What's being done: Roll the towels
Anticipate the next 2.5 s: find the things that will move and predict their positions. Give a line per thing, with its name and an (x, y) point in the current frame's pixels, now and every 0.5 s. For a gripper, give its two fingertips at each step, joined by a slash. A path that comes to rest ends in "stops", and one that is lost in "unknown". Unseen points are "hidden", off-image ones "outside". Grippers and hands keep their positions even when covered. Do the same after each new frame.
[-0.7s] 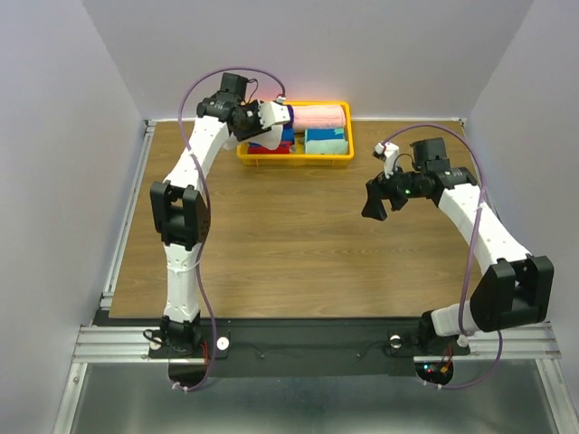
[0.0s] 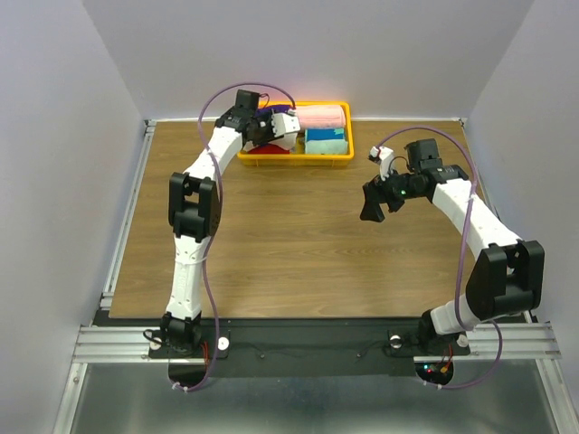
robot's left gripper: (268, 129)/(270, 138) (269, 137)/(271, 145) (267, 132)/(271, 152) (264, 125)/(270, 151) (262, 105)/(272, 133) (218, 154)/(245, 171)
robot's right gripper: (361, 216)/(376, 201) (360, 216)/(376, 202) (360, 216)/(376, 202) (359, 217)/(375, 202) (358, 206)/(375, 193) (368, 191)/(387, 186)

